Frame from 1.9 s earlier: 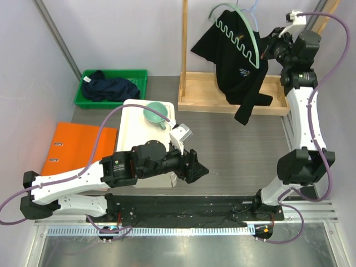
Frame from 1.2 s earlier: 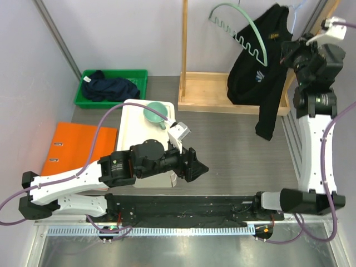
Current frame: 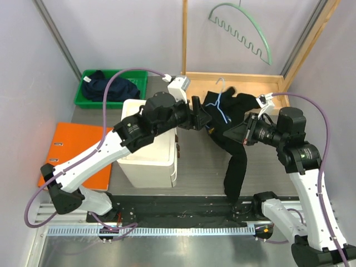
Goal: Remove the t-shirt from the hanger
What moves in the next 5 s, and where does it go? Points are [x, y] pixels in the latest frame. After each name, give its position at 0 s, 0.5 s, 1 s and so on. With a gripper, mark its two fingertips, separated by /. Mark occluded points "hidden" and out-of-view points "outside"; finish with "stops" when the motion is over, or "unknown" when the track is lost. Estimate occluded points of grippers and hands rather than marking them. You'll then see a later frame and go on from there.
black t-shirt: [231, 131] [234, 136] [230, 138] [230, 139] [230, 138] [229, 130] [228, 128] [228, 128] [236, 129] [241, 129] [230, 124]
blue wire hanger: [221, 109] [227, 102] [224, 106] [222, 106] [221, 104] [218, 97] [217, 94] [217, 95] [218, 93] [223, 85] [222, 76]
robot's left gripper: [197, 115]/[211, 118] [200, 97]/[211, 99] [215, 90]/[225, 93] [223, 93]/[229, 96] [223, 93]/[224, 93] [217, 76]/[218, 76] [216, 75]/[217, 75] [217, 77]/[218, 78] [211, 73]/[212, 73] [199, 62]/[199, 62] [199, 50]/[199, 50]
robot's right gripper: [226, 133]/[226, 133] [231, 129]/[232, 129] [228, 133]/[229, 133] [227, 133]/[227, 133] [227, 133]/[231, 132] [236, 142]/[249, 141] [251, 146]/[261, 145] [260, 139]/[261, 139] [285, 143]/[285, 143] [306, 154]/[306, 154] [263, 130]/[263, 130]

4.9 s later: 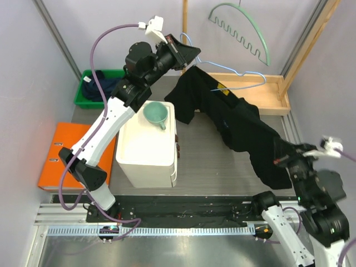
black t-shirt: [231, 122] [221, 135] [217, 139] stops
blue wire hanger: [222, 72] [218, 93] [216, 109] [220, 119] [224, 109] [228, 87] [222, 47] [216, 29] [214, 29] [225, 31] [229, 31]
robot's left gripper: [199, 49]/[199, 49] [202, 61]/[202, 61] [216, 80]/[216, 80] [227, 96]/[227, 96] [204, 88]/[218, 95] [179, 118]/[193, 126] [163, 135]/[174, 141] [164, 136]/[174, 142] [168, 137]/[177, 142] [169, 137]/[179, 142] [182, 139]/[192, 142]
robot's right gripper: [277, 137]/[277, 137] [242, 133]/[260, 131] [242, 139]/[260, 130] [235, 146]/[238, 144] [237, 138]/[238, 138] [242, 116]/[243, 116] [236, 70]/[236, 69] [225, 47]/[226, 47] [225, 45]/[225, 45] [217, 61]/[232, 67] [225, 118]/[241, 123]

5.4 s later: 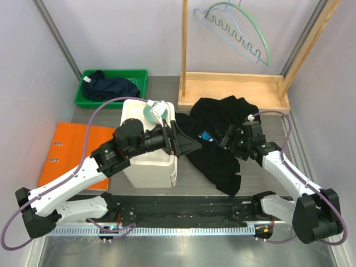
black t-shirt: [217, 139] [217, 139] [222, 134] [225, 126] [222, 126] [224, 139] [223, 145] [220, 140] [195, 86] [142, 53] [102, 52]
robot's left gripper: [191, 142]/[201, 144] [195, 142]/[204, 145] [209, 135]/[223, 153] [196, 119]/[216, 136] [195, 120]/[213, 140] [196, 127]/[207, 146] [215, 140]/[221, 153] [217, 135]/[217, 135] [199, 73]/[200, 73] [135, 38]/[135, 38] [100, 30]/[100, 30]
robot's right gripper: [217, 145]/[233, 153] [215, 153]/[217, 154] [221, 113]/[221, 113] [220, 90]/[221, 91] [217, 93]/[218, 94] [221, 114]/[221, 113] [212, 118]/[213, 118] [226, 121]/[235, 114] [265, 124]/[283, 125] [262, 123]/[281, 124] [244, 121]/[263, 122]

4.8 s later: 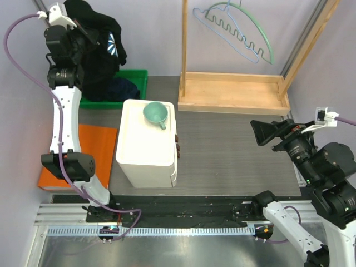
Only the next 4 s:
black t-shirt: [98, 50] [107, 55] [116, 65] [117, 73] [109, 79] stops
robot's left gripper: [98, 31]/[98, 31] [103, 34]/[104, 34] [116, 54]/[117, 54] [115, 68]/[115, 67] [105, 81]/[105, 80] [103, 87]/[106, 74] [110, 98]/[109, 82] [109, 113]/[109, 96] [116, 139]/[119, 127]
robot's right gripper: [253, 120]/[272, 121] [237, 123]/[255, 124] [229, 124]/[248, 126] [228, 123]/[246, 125] [226, 125]/[244, 127] [226, 127]/[243, 128] [225, 131]/[241, 132] [222, 132]/[236, 138] [217, 141]/[230, 150]

